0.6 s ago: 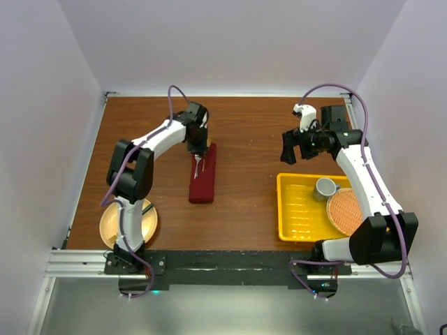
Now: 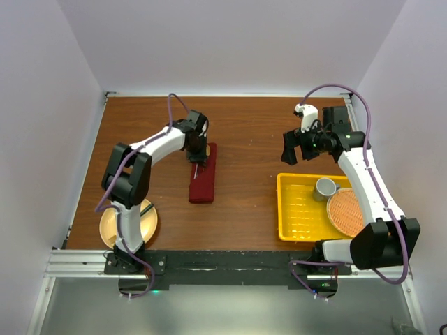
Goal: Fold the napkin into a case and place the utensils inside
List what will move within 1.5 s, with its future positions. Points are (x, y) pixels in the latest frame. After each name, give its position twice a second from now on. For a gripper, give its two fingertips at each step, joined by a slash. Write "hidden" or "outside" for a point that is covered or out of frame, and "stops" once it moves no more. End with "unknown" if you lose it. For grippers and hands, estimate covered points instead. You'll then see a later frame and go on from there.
robot's left gripper: (204, 165)/(204, 164) (194, 150)/(207, 150) (145, 123)/(167, 127) (137, 169)/(158, 176)
robot's right gripper: (282, 158)/(302, 150) (282, 157)/(302, 148) (280, 150)/(300, 142) (284, 171)/(305, 164)

